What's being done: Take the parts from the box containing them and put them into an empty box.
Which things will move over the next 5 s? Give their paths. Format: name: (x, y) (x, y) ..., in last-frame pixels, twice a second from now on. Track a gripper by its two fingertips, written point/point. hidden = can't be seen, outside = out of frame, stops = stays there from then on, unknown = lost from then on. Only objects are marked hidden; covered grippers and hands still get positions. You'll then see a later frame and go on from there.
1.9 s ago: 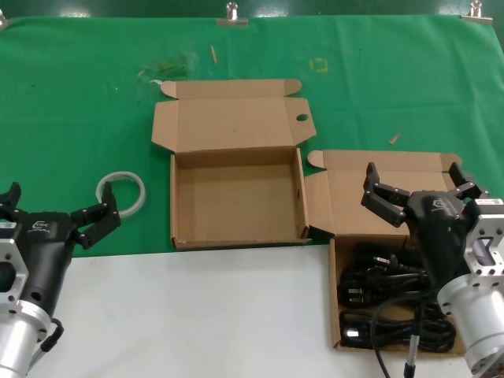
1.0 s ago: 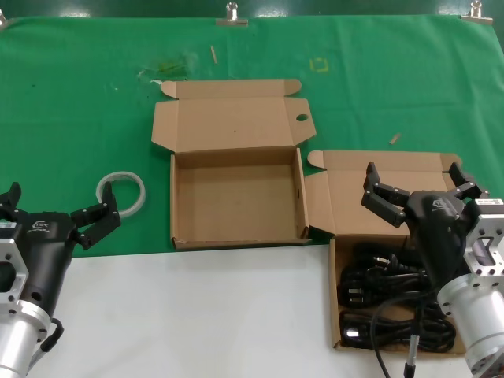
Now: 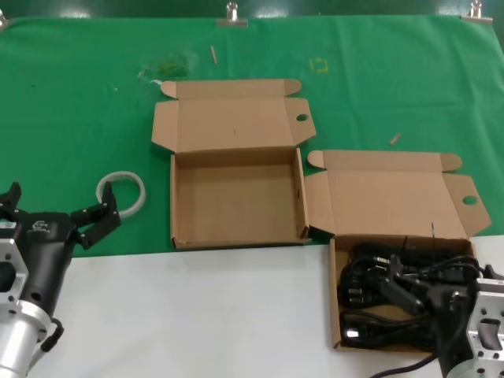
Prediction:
bundled black power cord: (424, 273) (424, 273) (424, 273) (424, 273) (428, 269) (435, 262) (440, 265) (450, 256) (366, 207) (286, 171) (244, 166)
robot's right gripper: (400, 259)/(486, 267) (420, 294)/outside (421, 291)/(487, 248) (449, 288)/outside (385, 268)/(431, 236) (392, 260)/(419, 242) (409, 255)/(419, 249) (426, 239)/(432, 235) (371, 196)/(377, 192) (249, 158)/(255, 153) (225, 157)/(230, 152)

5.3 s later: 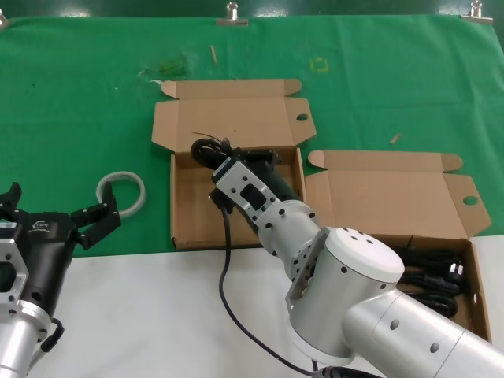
bundled black power cord: (240, 170) (227, 195) stops
robot's right gripper: (225, 158)/(230, 152) (220, 163)/(235, 147) (217, 165)/(258, 132) (234, 153)/(297, 123) (266, 146)/(342, 125) (309, 146)/(388, 136) (356, 158)/(435, 156) (371, 165)/(451, 165) stops

